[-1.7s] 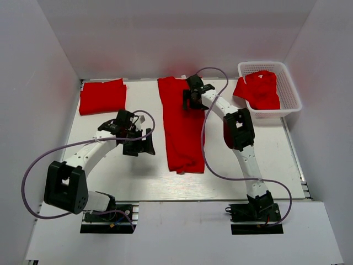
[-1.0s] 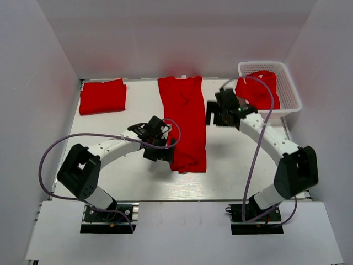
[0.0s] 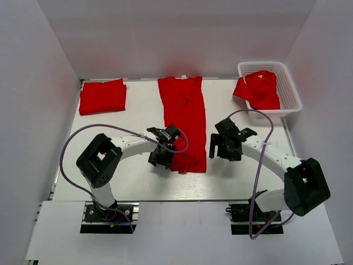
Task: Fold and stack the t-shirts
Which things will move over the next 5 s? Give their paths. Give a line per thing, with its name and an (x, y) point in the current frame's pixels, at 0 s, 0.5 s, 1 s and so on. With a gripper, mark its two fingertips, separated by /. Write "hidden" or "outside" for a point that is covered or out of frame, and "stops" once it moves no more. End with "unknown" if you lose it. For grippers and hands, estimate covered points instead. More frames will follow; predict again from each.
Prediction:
robot's left gripper: (156, 165)/(167, 168) (165, 154)/(177, 158) (172, 157)/(182, 163) (172, 159)/(183, 166) (176, 162)/(177, 163) (173, 163)/(176, 164) (173, 163)/(176, 165) (173, 164)/(174, 165) (165, 169)/(166, 169) (157, 179)/(161, 181) (158, 160)/(175, 167)
robot's right gripper: (212, 157)/(229, 159) (208, 161)/(225, 162) (207, 164)/(224, 165) (209, 163)/(226, 165) (210, 163)/(228, 164) (202, 163)/(217, 165) (199, 167)/(207, 168) (201, 168)/(201, 168) (206, 171)/(206, 171) (209, 175)/(209, 175) (198, 161)/(215, 162)

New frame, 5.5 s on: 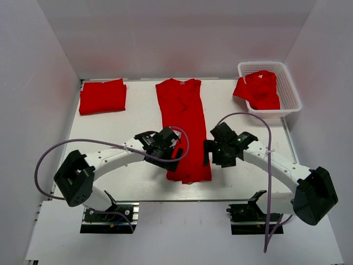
red t-shirt: (184, 130) (184, 130) (184, 130) (182, 133) (181, 126) (181, 119) (181, 117) stops
robot's left gripper: (158, 164)/(175, 170) (161, 172)/(173, 177) (169, 179)/(169, 179) (165, 182)/(165, 182) (169, 164)/(169, 164) (166, 132)/(166, 132) (161, 122)/(161, 122) (163, 120)/(163, 120) (154, 115)/(170, 116) (143, 118)/(160, 118) (136, 139)/(153, 138)
robot's right gripper: (204, 165)/(221, 166) (201, 172)/(217, 173) (206, 179)/(209, 179) (208, 179)/(208, 179) (203, 162)/(203, 162) (201, 134)/(201, 134) (199, 119)/(199, 119) (201, 119)/(201, 119) (193, 115)/(206, 116) (196, 118)/(210, 118) (173, 126)/(186, 124)

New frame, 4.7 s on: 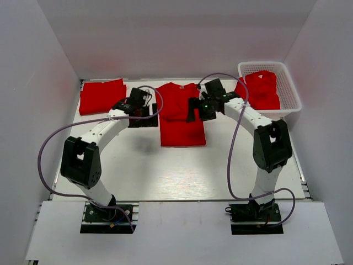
robot's left gripper: (139, 126)/(156, 125) (136, 139)/(153, 138) (135, 138)/(152, 138) (147, 136)/(163, 136) (151, 142)/(166, 142) (158, 142)/(166, 142) (162, 150)/(162, 150) (165, 132)/(165, 132) (165, 112)/(165, 112) (161, 105)/(161, 105) (162, 102)/(162, 102)
robot's right gripper: (187, 122)/(200, 120) (172, 126)/(184, 124) (169, 107)/(182, 106) (192, 122)/(208, 122) (200, 139)/(216, 141) (202, 142)/(208, 143) (204, 148)/(204, 148) (213, 139)/(213, 139) (212, 114)/(212, 114) (206, 104)/(206, 104) (204, 102)/(204, 102)

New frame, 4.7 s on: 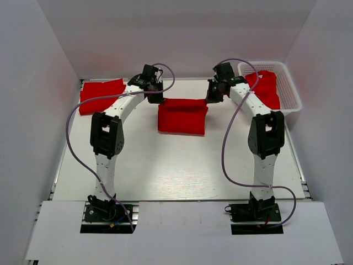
red t-shirt: (182, 116) (182, 115) (181, 114) (181, 114) (184, 116) (183, 115) (164, 102) (137, 94) (122, 87) (109, 82) (105, 84)
robot's left gripper: (162, 103)/(162, 103) (151, 98)/(166, 96) (150, 106)/(165, 106) (154, 112)/(167, 112) (167, 115)/(169, 115) (167, 113)/(167, 113) (152, 91)/(152, 91) (126, 83)/(127, 83) (108, 74)/(109, 74) (103, 67)/(104, 67) (95, 72)/(96, 72)
robot's right gripper: (206, 102)/(206, 102) (198, 97)/(211, 101) (203, 101)/(217, 104) (205, 110)/(219, 113) (209, 115)/(224, 118) (216, 112)/(232, 115) (220, 111)/(236, 114) (220, 107)/(237, 110) (218, 106)/(234, 110) stops

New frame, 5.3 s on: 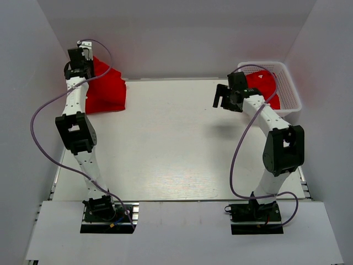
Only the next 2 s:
red t-shirt: (104, 85) (102, 93) stops
robot's left gripper: (88, 74)/(89, 74) (76, 86)/(91, 85) (84, 81)/(101, 79) (145, 120)/(162, 120) (149, 123)/(166, 123)
robot's right gripper: (215, 106)/(231, 109) (216, 106)/(232, 109) (215, 106)/(231, 109) (218, 121)/(233, 125) (216, 126)/(231, 130)

